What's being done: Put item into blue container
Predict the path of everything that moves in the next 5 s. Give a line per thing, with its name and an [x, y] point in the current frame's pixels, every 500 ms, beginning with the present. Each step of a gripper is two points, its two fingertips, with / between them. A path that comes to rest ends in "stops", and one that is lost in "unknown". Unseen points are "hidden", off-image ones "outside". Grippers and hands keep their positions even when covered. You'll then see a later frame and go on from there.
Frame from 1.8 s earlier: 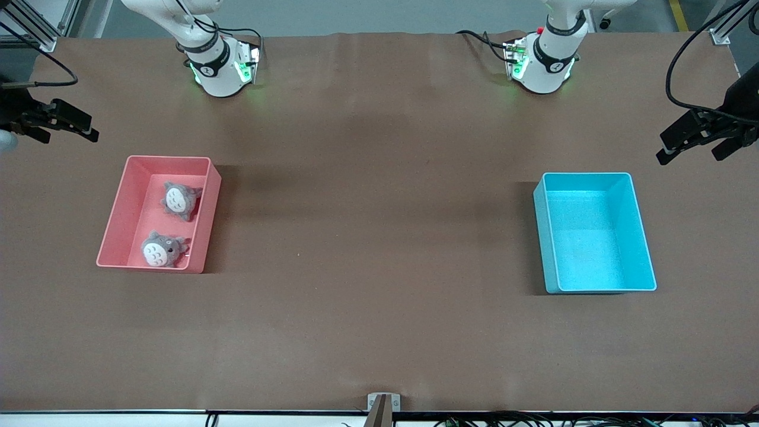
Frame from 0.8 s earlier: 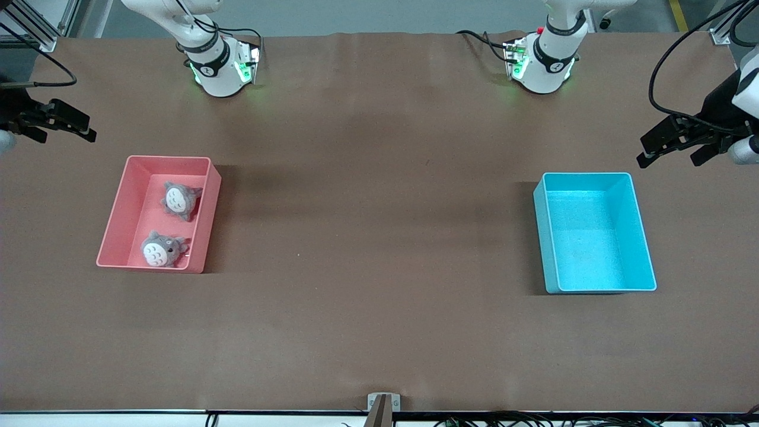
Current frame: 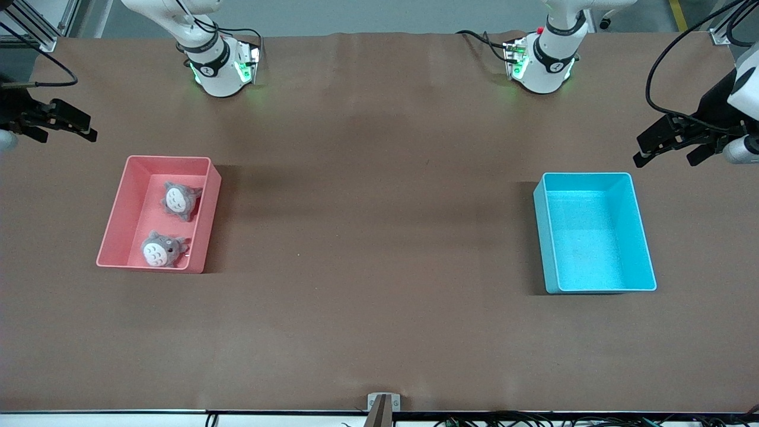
robot's right gripper: [48, 138]/[94, 137] [48, 138]/[94, 137] [48, 138]/[94, 137] [47, 138]/[93, 138] [45, 141]/[91, 140] [45, 141]/[92, 141] [46, 141]/[92, 140] [46, 141]/[92, 140] [36, 135]/[83, 135] [39, 181]/[82, 184] [75, 207]/[112, 210]

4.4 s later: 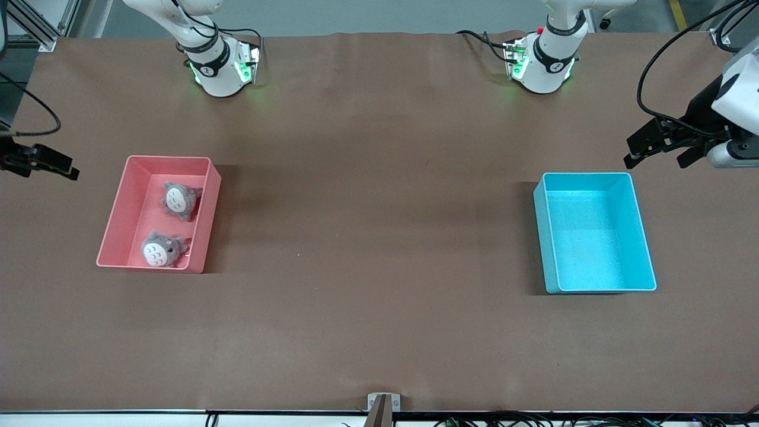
grey plush toy: [180, 200] [180, 200] [180, 200] [180, 200] [179, 200] [172, 200] [163, 199] [207, 203] [277, 208] [344, 214] [357, 216]
robot's left gripper: [628, 165]/[677, 164] [631, 163]/[680, 162] [652, 165]/[699, 161] [654, 175]/[700, 170] [632, 173]/[680, 171] [621, 173]/[668, 172] [619, 175]/[666, 174] [615, 176]/[662, 175] [578, 182]/[624, 183] [535, 196]/[578, 196] [497, 219]/[536, 216]
robot's right gripper: [32, 173]/[76, 176] [65, 203]/[104, 206] [117, 212]/[149, 215] [139, 203]/[169, 206] [155, 196]/[183, 199] [165, 195]/[186, 197] [168, 196]/[177, 197] [158, 198]/[167, 200] [267, 195]/[275, 199] [342, 206]/[348, 211] [368, 215]/[374, 221]

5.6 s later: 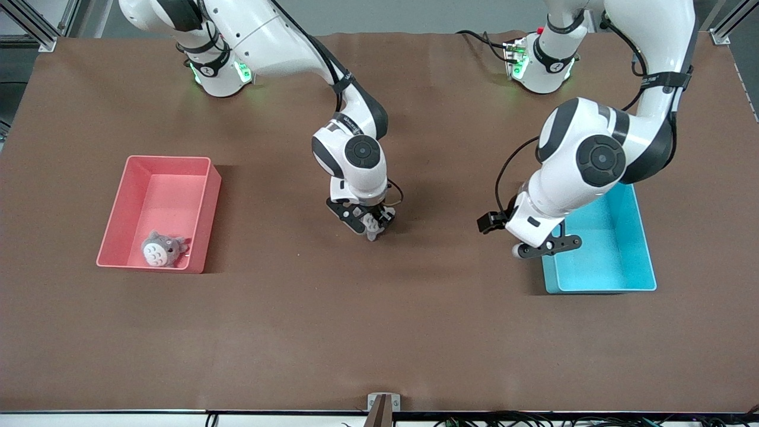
grey plush toy: [372, 219] [372, 218] [372, 218] [372, 218] [372, 218] [372, 218] [373, 219] [374, 221] [375, 224] [404, 231] [493, 226]
grey plush toy: [163, 249] [163, 249] [163, 249] [163, 249] [163, 249] [163, 249] [162, 249] [161, 250] [155, 250] [144, 247] [192, 241]
robot's left gripper: [484, 230]/[520, 224] [469, 229]/[504, 222] [442, 230]/[475, 223] [390, 220]/[423, 214] [359, 217]/[390, 213] [357, 219]/[387, 215] [357, 220]/[387, 217] [363, 222]/[380, 220] [365, 225]/[375, 224] [396, 234]/[407, 232] [497, 228]/[509, 226]
robot's right gripper: [365, 210]/[380, 224] [352, 221]/[376, 240] [282, 234]/[314, 247] [158, 237]/[194, 245] [101, 228]/[133, 232] [126, 235]/[156, 238] [138, 243]/[167, 246] [153, 245]/[169, 247] [151, 244]/[161, 245] [129, 239]/[140, 241] [187, 233]/[197, 237]

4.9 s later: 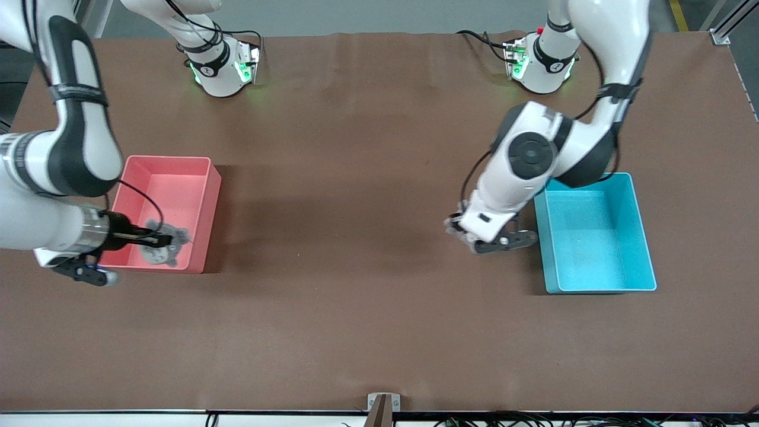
grey plush toy: [466, 229] [563, 220] [587, 217] [592, 220] [587, 222] [582, 232] stops
grey plush toy: [164, 243] [266, 237] [339, 237] [373, 232] stops
robot's left gripper: [464, 230]/[476, 228] [562, 221]/[574, 221] [582, 220]/[593, 220] [589, 222]/[599, 222] [584, 225]/[599, 226] [581, 229]/[614, 231] [569, 218]/[606, 222] [483, 210]/[522, 206] [389, 210]/[424, 205] [366, 219]/[397, 215] [359, 230]/[389, 225]
robot's right gripper: [158, 236]/[169, 239] [264, 228]/[273, 233] [341, 226]/[348, 233] [371, 225]/[378, 232] [375, 222]/[387, 233] [351, 226]/[377, 245] [277, 232]/[311, 248] [191, 236]/[229, 244] [116, 234]/[156, 235] [56, 214]/[98, 215] [34, 197]/[79, 200]

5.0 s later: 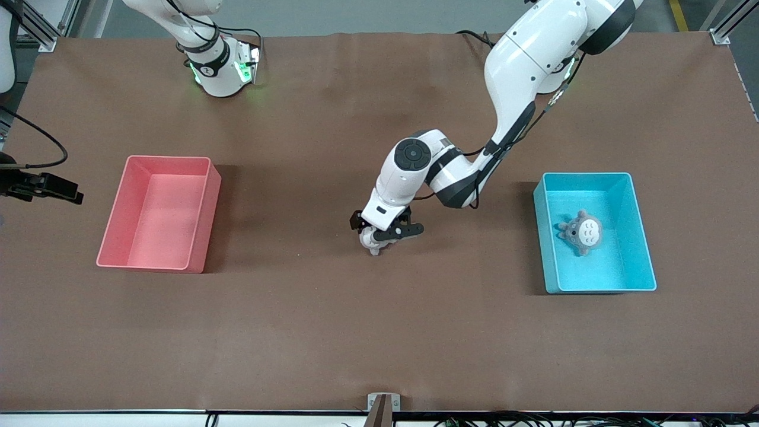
grey plush toy: [377, 232] [377, 232] [378, 234] [380, 237] [400, 249] [482, 243] [574, 235] [593, 241] [599, 252] [604, 262] [598, 264]
robot's left gripper: [359, 230]/[389, 225] [361, 236]/[390, 230] [363, 236]/[391, 230] [369, 239]/[383, 236] [394, 251]/[403, 248] [482, 243]/[492, 241] [569, 236]/[578, 235] [595, 245]/[604, 245] [603, 260]/[612, 261] [599, 264]/[614, 265] [603, 267]/[639, 269]
robot's right gripper: [33, 197]/[79, 200] [59, 205]/[103, 206] [51, 195]/[96, 195] [56, 174]/[101, 172] [56, 161]/[102, 159] [54, 150]/[100, 149] [48, 146]/[95, 145] [53, 147]/[98, 145] stops

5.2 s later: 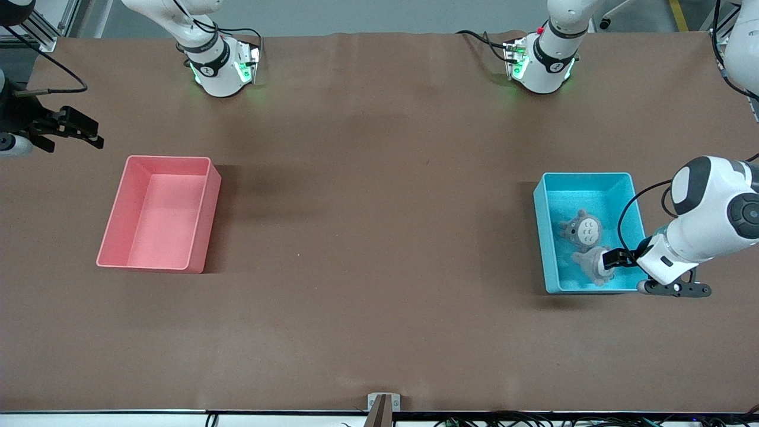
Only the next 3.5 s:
robot's left gripper: [608, 266]/[645, 268] [626, 246]/[666, 249] [660, 211]/[703, 213] [670, 185]/[717, 185] [691, 173]/[740, 173] [705, 147]/outside [683, 151]/[736, 152] [680, 156]/[732, 156]

